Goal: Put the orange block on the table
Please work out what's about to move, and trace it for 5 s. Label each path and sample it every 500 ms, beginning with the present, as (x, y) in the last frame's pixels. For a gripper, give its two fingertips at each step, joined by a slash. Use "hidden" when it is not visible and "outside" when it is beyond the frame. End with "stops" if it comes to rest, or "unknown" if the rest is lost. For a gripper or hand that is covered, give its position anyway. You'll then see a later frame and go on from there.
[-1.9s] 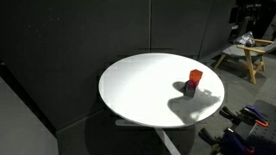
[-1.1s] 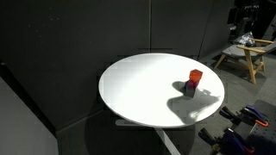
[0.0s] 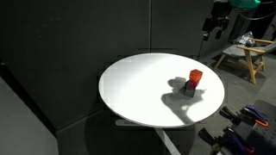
orange block: (196, 75) (196, 75) (196, 75) (196, 75) (196, 75) (196, 75) (196, 75) (196, 75) (196, 76) (196, 72) (201, 63)
gripper: (218, 40)/(206, 41) (212, 46)/(201, 48) (209, 52)/(198, 55) (204, 56)/(195, 60) (203, 61)/(193, 65) (203, 65)/(193, 69) (203, 68)/(193, 72) (203, 69)/(192, 74) (200, 71)/(193, 74) (199, 68)/(193, 71) (204, 60)/(198, 62)

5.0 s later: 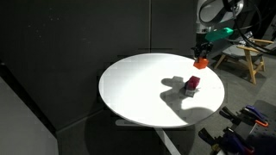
orange block: (201, 63) (206, 60) (209, 59) (207, 61) (207, 63) (207, 64) (207, 66) (206, 70) (205, 74) (205, 77) (204, 79)
gripper: (204, 60)/(198, 62) (211, 55)/(204, 57) (213, 55)/(207, 56) (211, 58)/(204, 60) (211, 60)/(204, 61) (211, 60)/(204, 62) (209, 63)/(203, 65) (210, 67)/(203, 69) (209, 73)/(202, 74) (209, 75)/(202, 76) (209, 75)/(202, 76)

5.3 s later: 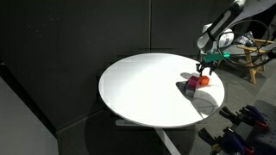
gripper: (210, 75)/(202, 76) (212, 74)/(200, 75) (212, 71)/(200, 74) (212, 67)/(201, 71) (213, 65)/(204, 70) (215, 66)/(206, 71) (215, 66)/(208, 71) (218, 62)/(211, 67) (223, 58)/(215, 62) (229, 55)/(221, 58) (234, 51)/(226, 54)

